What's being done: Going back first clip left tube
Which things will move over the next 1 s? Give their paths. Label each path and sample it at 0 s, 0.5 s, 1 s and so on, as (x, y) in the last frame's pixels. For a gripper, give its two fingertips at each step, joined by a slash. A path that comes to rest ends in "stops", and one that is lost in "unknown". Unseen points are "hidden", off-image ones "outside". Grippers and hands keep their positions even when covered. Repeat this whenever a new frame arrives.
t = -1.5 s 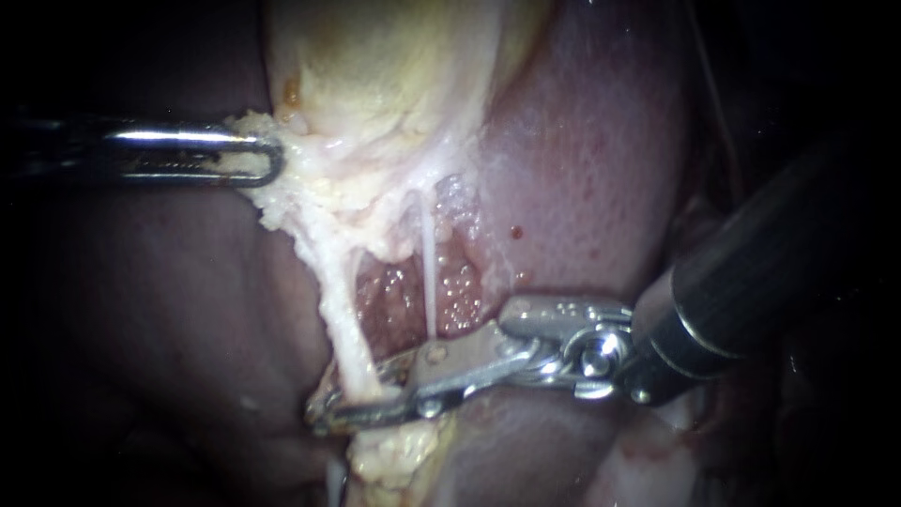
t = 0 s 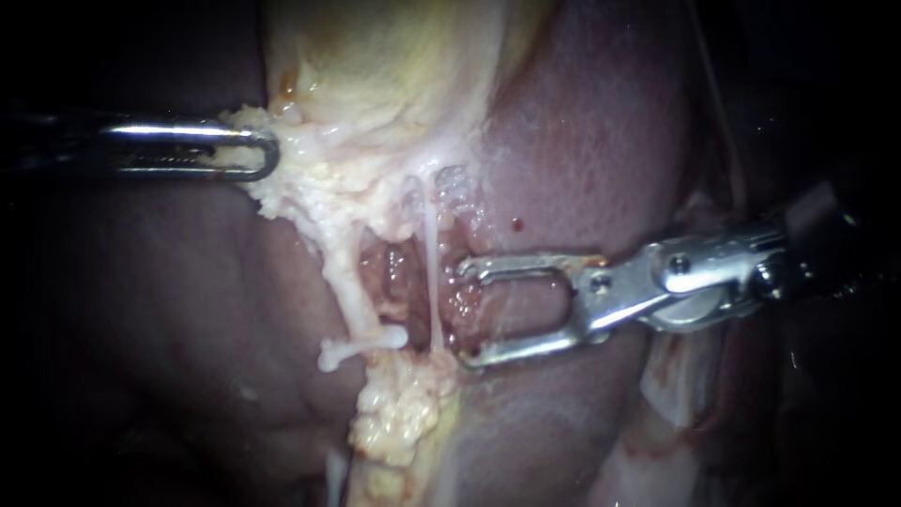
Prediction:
white surgical clip: (362, 346) (363, 346) (390, 356)
yellowish gallbladder with tubes: (394, 115) (394, 115) (425, 124)
left gripper: (276, 146)/(273, 165) (277, 148)/(275, 166) (351, 182)/(348, 199)
right gripper: (460, 268)/(460, 361) (524, 245)/(525, 335) (527, 246)/(527, 337)

